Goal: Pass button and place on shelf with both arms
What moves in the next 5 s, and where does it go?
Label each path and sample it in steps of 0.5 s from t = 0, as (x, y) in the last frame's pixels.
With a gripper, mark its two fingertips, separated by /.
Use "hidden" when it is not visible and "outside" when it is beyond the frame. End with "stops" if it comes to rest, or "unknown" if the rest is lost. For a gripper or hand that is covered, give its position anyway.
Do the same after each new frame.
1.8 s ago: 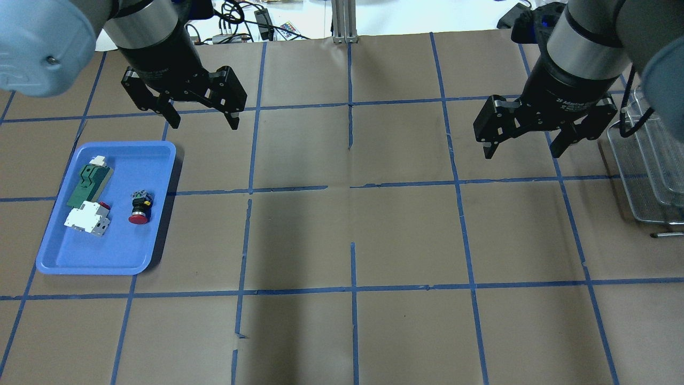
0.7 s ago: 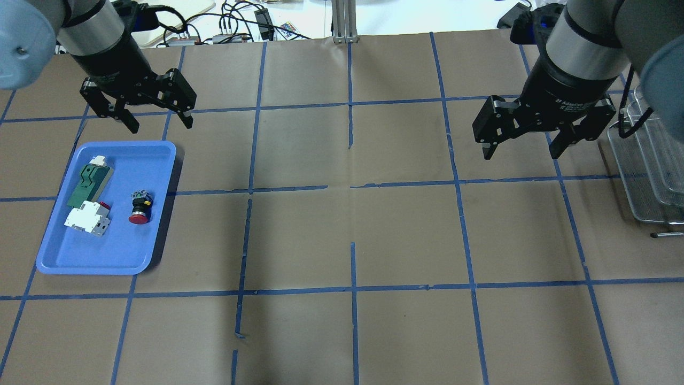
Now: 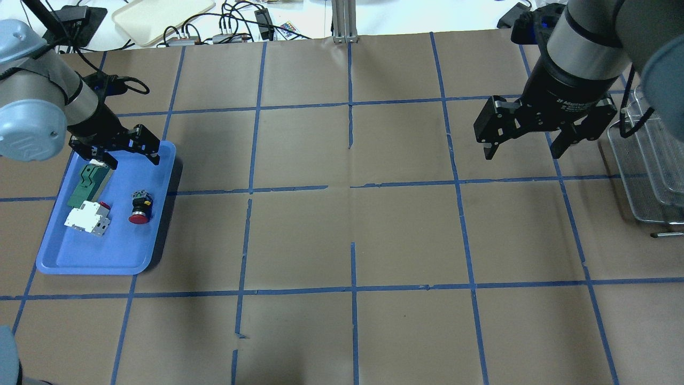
red-capped black push button: (140, 207) (140, 207) (140, 207) (140, 207) (140, 203) (140, 197) (140, 190) (180, 162) (269, 136) (360, 115) (404, 101)
robot's left gripper: (118, 165)/(157, 161) (116, 192)/(151, 191) (119, 208)/(152, 207) (128, 221)/(151, 220) (128, 223)/(149, 222) (129, 218)/(143, 219) (128, 201)/(139, 208) (163, 168)/(170, 179) (254, 142)/(257, 157) (341, 117)/(343, 135) (393, 99)/(393, 120)
robot's right gripper: (490, 155)/(552, 154) (491, 158)/(553, 158) (491, 157)/(553, 157) (492, 158)/(554, 158) (493, 155)/(555, 155) (498, 152)/(560, 154) (499, 150)/(562, 152) (505, 138)/(566, 153) (500, 113)/(549, 148) (497, 84)/(528, 135) (507, 71)/(525, 126)

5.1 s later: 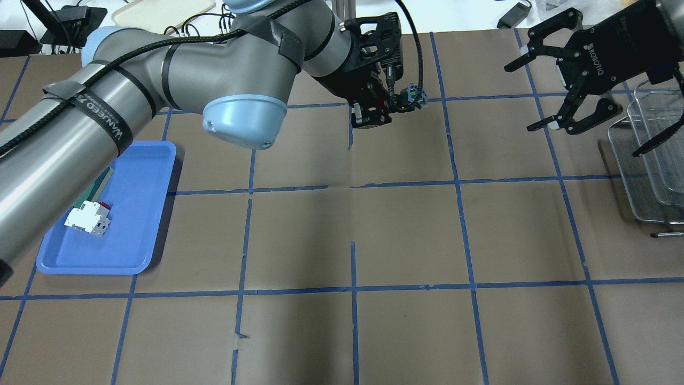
red-capped black push button: (406, 101) (441, 94) (448, 92) (448, 93) (449, 94) (450, 95) (448, 93) stops
robot's left gripper: (401, 97)/(402, 118) (423, 96)/(425, 117) (426, 94)/(428, 116) (426, 96)/(428, 118) (427, 97)/(429, 119) (427, 98)/(429, 120) (426, 96)/(427, 119) stops
robot's right gripper: (503, 66)/(519, 122) (490, 43)/(498, 102) (480, 66)/(487, 121) (483, 64)/(488, 118) (478, 63)/(482, 116) (468, 68)/(473, 120) (457, 70)/(464, 122) (456, 71)/(463, 122) (454, 70)/(461, 119) (448, 77)/(451, 104) (447, 75)/(449, 100)

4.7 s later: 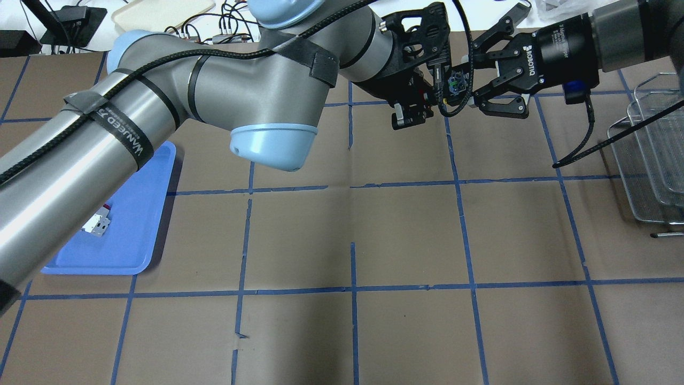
red-capped black push button: (448, 88) (447, 88) (469, 94) (539, 111) (609, 128) hidden hidden hidden hidden hidden (683, 142)
robot's left gripper: (426, 93)/(428, 115) (423, 85)/(427, 126) (407, 75)/(413, 124) (332, 80)/(343, 126) (252, 91)/(272, 132) (190, 89)/(231, 116) (162, 92)/(214, 106) (156, 95)/(211, 100) stops
robot's right gripper: (447, 76)/(449, 101) (447, 75)/(450, 99) (457, 79)/(461, 103) (498, 103)/(510, 124) (593, 124)/(618, 135) outside outside outside outside outside outside

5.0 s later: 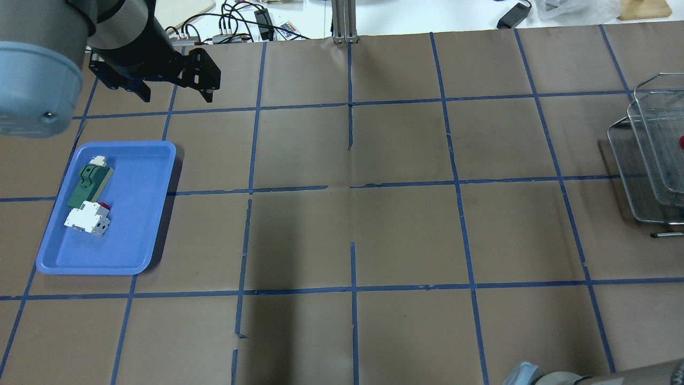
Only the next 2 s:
robot's right gripper: outside (658, 123)/outside (532, 138)/(596, 135) (473, 161)/(534, 164) (481, 167)/(543, 171)

